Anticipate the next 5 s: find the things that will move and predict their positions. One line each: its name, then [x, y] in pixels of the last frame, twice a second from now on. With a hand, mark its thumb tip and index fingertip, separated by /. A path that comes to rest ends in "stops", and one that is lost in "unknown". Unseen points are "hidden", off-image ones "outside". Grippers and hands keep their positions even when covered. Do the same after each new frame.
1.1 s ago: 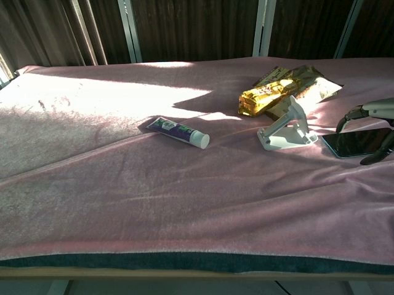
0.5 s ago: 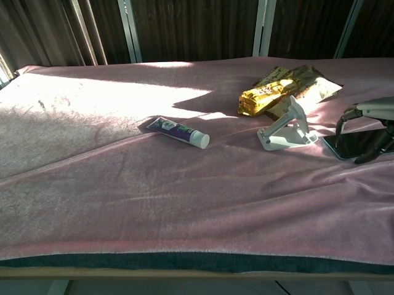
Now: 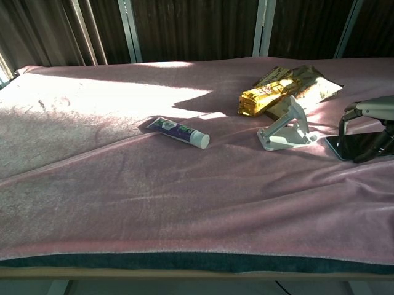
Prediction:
black smartphone: [368, 146] [370, 142] [362, 132] [336, 110] [302, 97] [286, 103] [292, 108] [295, 112] stops
five-fingered robot hand: [354, 161]/[341, 152] [356, 157]/[342, 136] [348, 145]/[336, 119] [322, 114]/[315, 91] [293, 94]/[285, 78] [276, 99]/[265, 84] [281, 105]/[272, 89] [284, 109]/[275, 95] [288, 111]/[276, 76] [308, 115]/[292, 69] [356, 149]/[328, 80]

